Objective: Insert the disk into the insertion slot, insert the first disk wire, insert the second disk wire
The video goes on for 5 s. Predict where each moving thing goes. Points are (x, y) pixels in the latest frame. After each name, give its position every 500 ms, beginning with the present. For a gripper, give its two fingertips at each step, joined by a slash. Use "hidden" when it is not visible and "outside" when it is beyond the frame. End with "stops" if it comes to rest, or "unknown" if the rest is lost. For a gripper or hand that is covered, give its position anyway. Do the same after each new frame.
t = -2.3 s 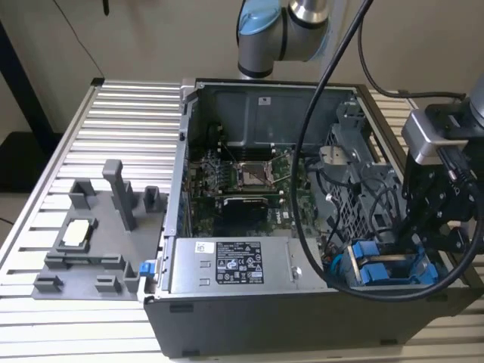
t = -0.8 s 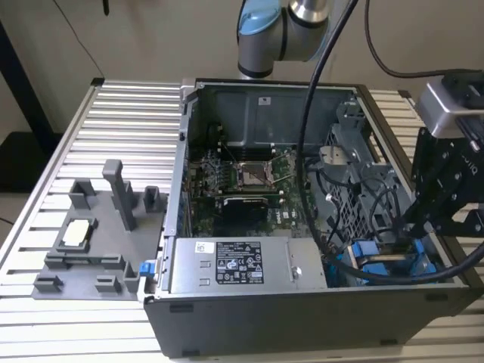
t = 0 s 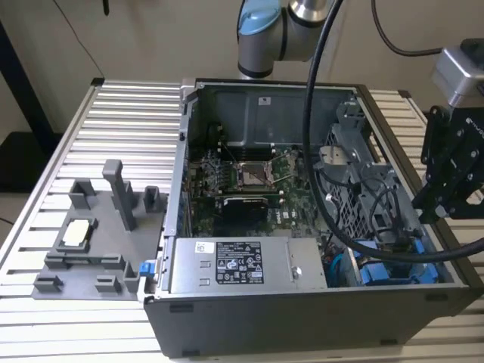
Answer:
gripper: (405, 206)/(409, 216) (404, 204)/(408, 214) (399, 197)/(403, 206) (394, 189)/(398, 197) (390, 180)/(393, 188) (388, 177)/(391, 185) (380, 177)/(383, 185) (373, 177)/(376, 185) (366, 177)/(369, 185) (356, 176)/(359, 185) (347, 176)/(349, 184)

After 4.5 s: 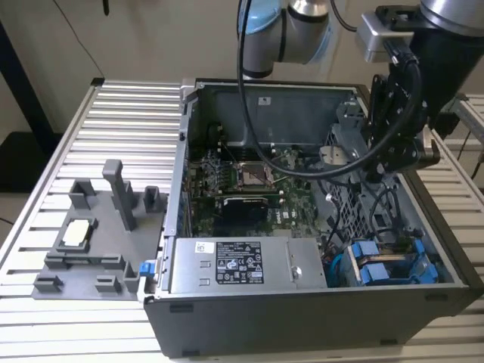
gripper: (356, 176)/(359, 185) (347, 176)/(349, 184) (342, 176)/(344, 184) (341, 178)/(344, 186) (341, 181)/(345, 189) (340, 183)/(344, 192) (335, 185)/(339, 193) (339, 186)/(343, 194) (336, 185)/(340, 192) (331, 183)/(334, 190) (332, 185)/(335, 192)

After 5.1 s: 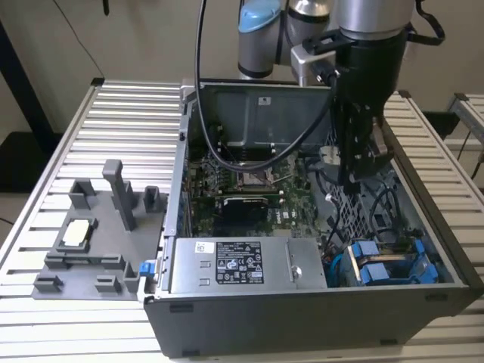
gripper: (332, 187)/(336, 194) (334, 190)/(338, 196) (333, 187)/(337, 193) (333, 186)/(337, 192) (333, 188)/(337, 194) (334, 188)/(338, 194) (335, 188)/(339, 194) (335, 189)/(339, 195) (336, 190)/(338, 193) (337, 191)/(339, 193) (343, 196)/(344, 198)

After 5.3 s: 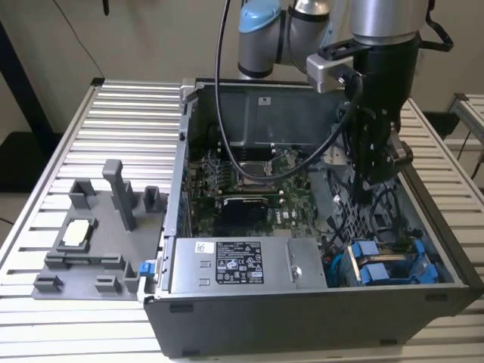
black disk cable with connector: (340, 197) (345, 199) (349, 201) (353, 203) (354, 203) (355, 204) (356, 204) (355, 202) (356, 203) (358, 205) (359, 206)
gripper: (346, 199)/(348, 201) (352, 205)/(354, 208) (358, 213)/(360, 215) (363, 220)/(366, 223) (369, 228)/(371, 230) (367, 224)/(369, 227) (363, 217)/(365, 220) (361, 213)/(363, 216) (362, 218)/(364, 221) (363, 223)/(365, 226) (365, 226)/(366, 229)

